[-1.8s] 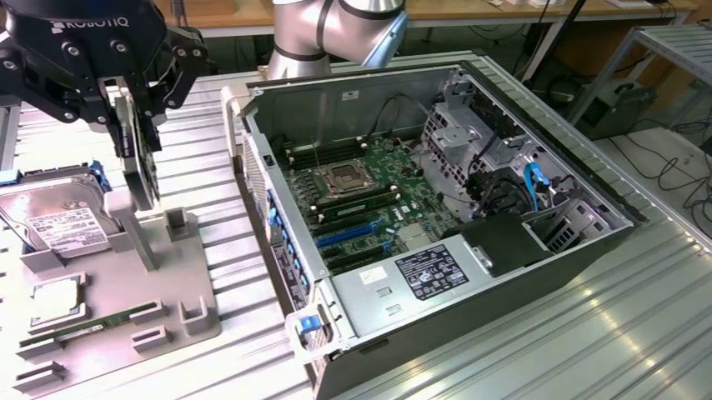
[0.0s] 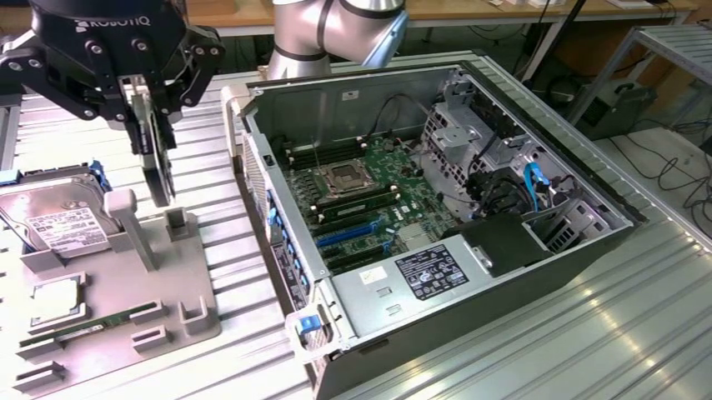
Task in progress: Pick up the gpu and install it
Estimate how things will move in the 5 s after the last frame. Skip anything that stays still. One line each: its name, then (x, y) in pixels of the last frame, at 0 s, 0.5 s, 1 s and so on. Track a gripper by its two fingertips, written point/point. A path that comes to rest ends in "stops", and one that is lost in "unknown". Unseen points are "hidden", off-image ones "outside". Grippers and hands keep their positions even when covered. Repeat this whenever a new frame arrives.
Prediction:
graphics card with black fan: (152, 146) (161, 144) (169, 141) (177, 139) (184, 138) (193, 137) (201, 136) (210, 134) (218, 133) (224, 133) (229, 132)
gripper: (167, 144)/(144, 148) (174, 143)/(152, 147) (182, 142)/(160, 146) (189, 141)/(167, 144) (195, 139)/(173, 143) (202, 138)/(181, 142) (209, 137)/(188, 141) (216, 136)/(196, 139) (224, 135)/(204, 138) (229, 135)/(209, 138) (234, 135)/(214, 139)

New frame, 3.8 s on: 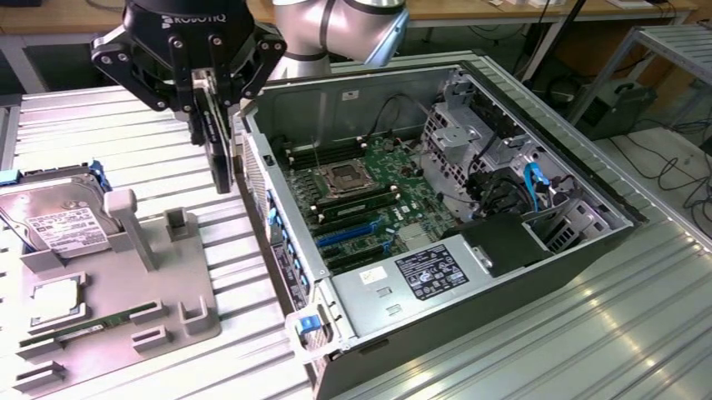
graphics card with black fan: (216, 133) (221, 133) (227, 132) (235, 132) (248, 130) (259, 128) (267, 126) (273, 126) (279, 125) (285, 125) (291, 124)
gripper: (222, 135)/(202, 138) (227, 135)/(207, 138) (232, 135)/(212, 139) (239, 134)/(220, 138) (254, 132)/(235, 136) (265, 131)/(246, 134) (271, 130)/(253, 134) (278, 129)/(259, 133) (284, 129)/(266, 133) (286, 129)/(269, 133) (290, 129)/(273, 133)

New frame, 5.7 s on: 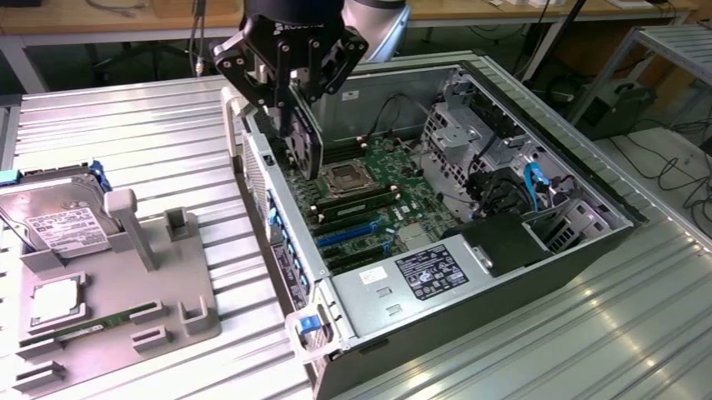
graphics card with black fan: (301, 122) (310, 120) (319, 117) (327, 115) (332, 114) (338, 113) (343, 112) (348, 111) (354, 110) (362, 109) (370, 108)
gripper: (302, 127)/(285, 131) (311, 124)/(295, 128) (317, 121)/(301, 125) (325, 120)/(310, 123) (330, 119)/(315, 122) (335, 119)/(320, 122) (341, 117)/(326, 121) (348, 117)/(333, 120) (353, 117)/(339, 120) (361, 116)/(346, 119) (370, 114)/(356, 117)

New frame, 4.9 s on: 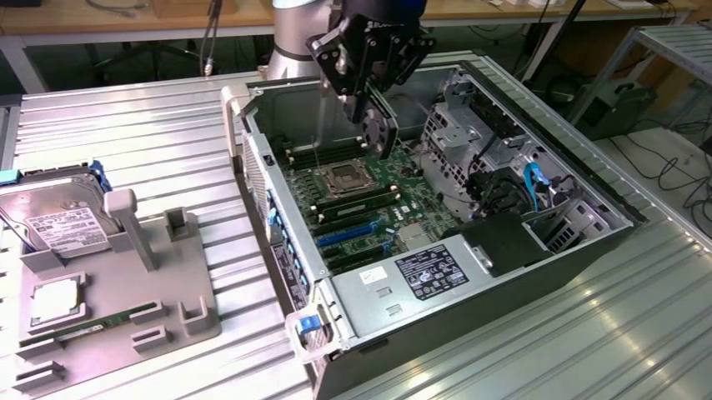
graphics card with black fan: (369, 108) (375, 107) (379, 106) (383, 106) (386, 105) (389, 105) (393, 103) (397, 103) (401, 102) (405, 101) (410, 100)
gripper: (368, 114)/(354, 117) (376, 113)/(362, 116) (380, 113)/(366, 116) (384, 113)/(370, 116) (388, 113)/(375, 116) (391, 112)/(378, 115) (395, 112)/(382, 115) (400, 111)/(387, 114) (404, 111)/(391, 114) (409, 110)/(396, 113) (414, 110)/(402, 112)

